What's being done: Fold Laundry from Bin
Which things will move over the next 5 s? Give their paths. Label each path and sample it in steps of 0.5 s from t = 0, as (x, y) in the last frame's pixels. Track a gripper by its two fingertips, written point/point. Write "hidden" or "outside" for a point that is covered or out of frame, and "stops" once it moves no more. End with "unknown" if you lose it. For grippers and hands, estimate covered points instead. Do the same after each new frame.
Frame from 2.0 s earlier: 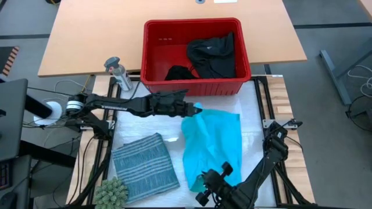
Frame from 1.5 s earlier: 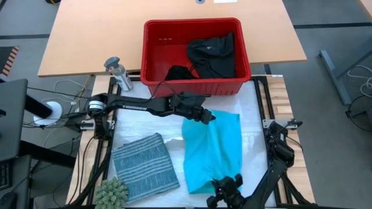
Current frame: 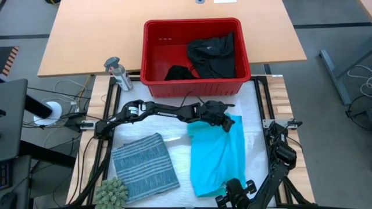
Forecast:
left gripper: (234, 123)/(235, 121) (234, 125)/(235, 123) (235, 127)/(235, 125) (232, 126)/(231, 122) (230, 133)/(228, 126) (225, 149)/(225, 141) (218, 166)/(220, 158) (210, 155)/(212, 150) (207, 152)/(208, 148) (208, 137)/(209, 132) (189, 126)/(194, 120)
right gripper: (226, 186)/(228, 184) (232, 190)/(234, 187) (237, 193)/(239, 190) (239, 195)/(244, 192) (239, 197)/(246, 192) (234, 193)/(241, 188) (224, 185)/(231, 181) (227, 183)/(230, 180) (231, 184)/(233, 182) (236, 186)/(238, 184) (237, 186)/(239, 184)

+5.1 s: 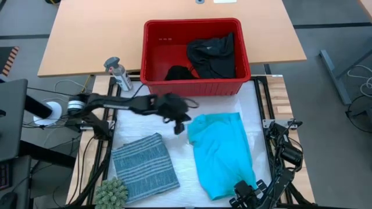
left gripper: (185, 125)/(191, 118) (187, 130)/(188, 124) (191, 127)/(191, 117) (193, 131)/(193, 123) (192, 131)/(192, 125) (192, 124)/(192, 121) (191, 118)/(192, 116) (194, 126)/(194, 122) (200, 147)/(201, 141) (203, 161)/(205, 155) (197, 167)/(199, 162)
right gripper: (237, 186)/(239, 184) (237, 187)/(239, 185) (237, 188)/(239, 185) (237, 188)/(239, 185) (237, 188)/(239, 185) (237, 188)/(239, 186) (237, 188)/(239, 186) (235, 191)/(238, 188) (233, 196)/(238, 191) (229, 196)/(234, 190) (222, 189)/(226, 183)

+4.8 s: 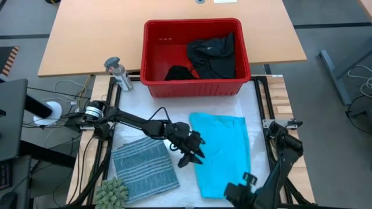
turquoise shorts: (221, 155) (221, 155) (214, 145) (206, 135) stops
left gripper: (203, 164)/(205, 157) (187, 172)/(190, 168) (176, 160)/(178, 155) (164, 148)/(166, 143) (178, 158)/(179, 153) (187, 176)/(189, 169) (185, 177)/(190, 169) (186, 174)/(192, 165) (187, 171)/(194, 161) (184, 172)/(190, 164) (184, 173)/(189, 167)
right gripper: (224, 193)/(230, 186) (218, 183)/(221, 178) (205, 156)/(207, 150) (192, 129)/(192, 121) (219, 145)/(221, 137) (245, 169)/(245, 164) (255, 179)/(254, 175) (256, 183)/(256, 179) stops

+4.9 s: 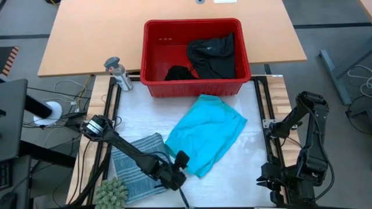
turquoise shorts: (204, 134) (205, 134) (206, 135) (208, 138) stops
left gripper: (182, 173)/(188, 167) (190, 172)/(194, 166) (198, 172)/(200, 166) (204, 171)/(205, 165) (208, 173)/(208, 167) (207, 170)/(207, 164) (205, 170)/(207, 164) (204, 171)/(206, 167) (201, 174)/(203, 170) (200, 177)/(201, 173) (197, 174)/(198, 170)
right gripper: (256, 184)/(256, 180) (256, 184)/(256, 180) (256, 184)/(256, 180) (251, 183)/(251, 179) (238, 159)/(243, 153) (230, 171)/(235, 163) (218, 173)/(221, 166) (209, 172)/(212, 165) (218, 172)/(222, 164) (211, 168)/(213, 161) (212, 168)/(214, 161)

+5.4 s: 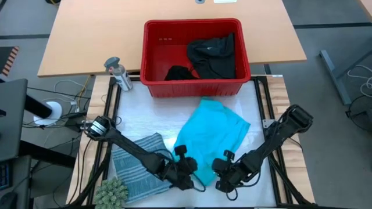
left gripper: (195, 171)/(195, 167) (187, 157)/(190, 152) (180, 153)/(182, 148) (176, 157)/(179, 150) (172, 157)/(178, 151) (169, 152)/(179, 148) (165, 152)/(177, 148) (166, 155)/(176, 151) (170, 154)/(174, 152) stops
right gripper: (212, 168)/(215, 161) (220, 185)/(224, 177) (210, 183)/(217, 177) (205, 180)/(214, 177) (205, 180)/(214, 177) (205, 179)/(214, 177) (205, 179)/(214, 177) (205, 179)/(215, 177) (205, 179)/(215, 176) (206, 181)/(215, 177) (207, 183)/(216, 178)

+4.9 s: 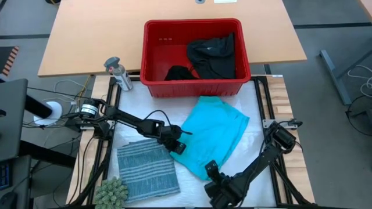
turquoise shorts: (209, 137) (209, 137) (209, 137) (209, 136) (208, 132) (206, 135) (211, 138) (215, 142) (219, 139) (211, 142) (192, 143)
left gripper: (171, 153)/(173, 152) (171, 153)/(173, 152) (171, 153)/(173, 152) (171, 153)/(173, 152) (171, 154)/(173, 153) (171, 158)/(173, 157) (177, 153)/(180, 151) (184, 148)/(186, 146) (191, 136)/(193, 134) (183, 135)/(185, 133) (163, 132)/(164, 130)
right gripper: (206, 182)/(216, 177) (208, 183)/(218, 178) (207, 181)/(216, 175) (202, 178)/(211, 172) (204, 170)/(207, 169) (203, 171)/(206, 170) (206, 171)/(208, 169) (208, 170)/(209, 168) (210, 165)/(211, 163) (200, 165)/(202, 163) (188, 163)/(189, 160)

